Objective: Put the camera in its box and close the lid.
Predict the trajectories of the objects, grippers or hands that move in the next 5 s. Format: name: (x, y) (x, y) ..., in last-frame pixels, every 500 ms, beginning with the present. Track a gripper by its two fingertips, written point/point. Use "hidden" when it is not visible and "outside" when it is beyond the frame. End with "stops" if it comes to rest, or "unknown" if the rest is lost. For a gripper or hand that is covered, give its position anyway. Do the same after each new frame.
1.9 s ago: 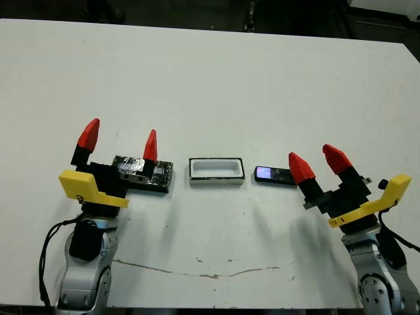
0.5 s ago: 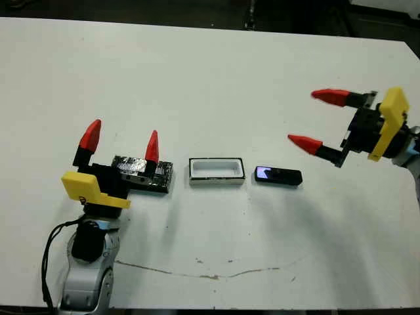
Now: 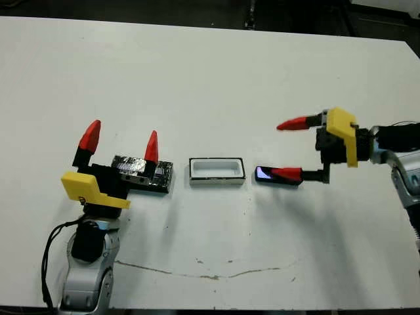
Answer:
black pocket camera: (278, 176) (278, 176) (278, 176) (278, 176) (279, 168) (274, 144) (241, 146) (208, 148) (208, 151) (210, 156) (215, 162)
right gripper: (270, 171)/(276, 128) (268, 184)/(270, 146) (266, 186)/(267, 155) (264, 187)/(264, 163) (265, 177)/(264, 161) (259, 154)/(261, 139) (227, 158)/(227, 142) (195, 161)/(194, 144) (194, 163)/(194, 147) (196, 168)/(196, 152) (202, 171)/(201, 155)

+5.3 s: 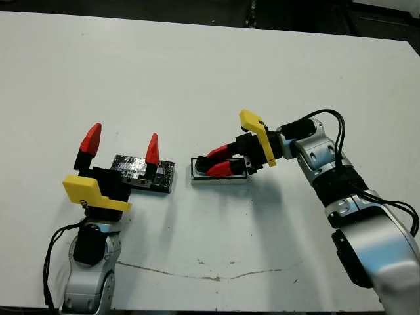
left gripper: (100, 123)/(156, 133) (100, 123)/(156, 133) (100, 124)/(156, 134) (100, 125)/(156, 135) (91, 95)/(146, 123) (111, 93)/(138, 137) (142, 120)/(141, 166) (152, 137)/(145, 183) (154, 148)/(144, 192) (147, 152)/(140, 191) (141, 154)/(138, 187)
right gripper: (205, 173)/(205, 157) (208, 173)/(207, 157) (217, 176)/(215, 149) (225, 179)/(222, 140) (274, 156)/(291, 133) (304, 157)/(322, 151) (314, 157)/(320, 156) (315, 156)/(318, 155) stops

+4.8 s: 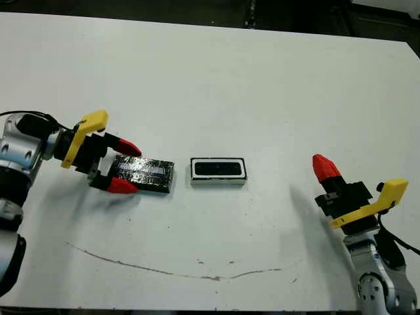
glossy black box lid: (140, 175) (144, 168) (155, 157) (171, 142) (183, 150) (196, 159) (199, 162) (207, 165) (217, 167) (225, 167) (227, 168)
left gripper: (142, 155)/(138, 190) (139, 153)/(139, 182) (145, 146)/(151, 171) (157, 135)/(170, 156) (171, 142)/(181, 165) (184, 149)/(192, 173) (188, 152)/(194, 177) (197, 153)/(203, 179) (209, 154)/(213, 180) (217, 154)/(222, 180) (220, 155)/(226, 181)

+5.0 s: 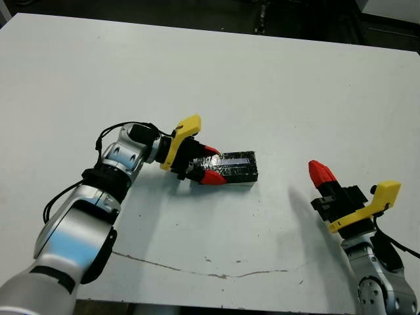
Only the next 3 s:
glossy black box lid: (227, 168) (228, 169) (229, 170) (228, 171) (226, 172) (222, 171) (218, 171)
left gripper: (220, 155)/(226, 181) (224, 156)/(228, 184) (227, 156)/(231, 187) (231, 152)/(235, 187) (220, 148)/(226, 183) (187, 141)/(199, 172) (154, 135)/(171, 161)

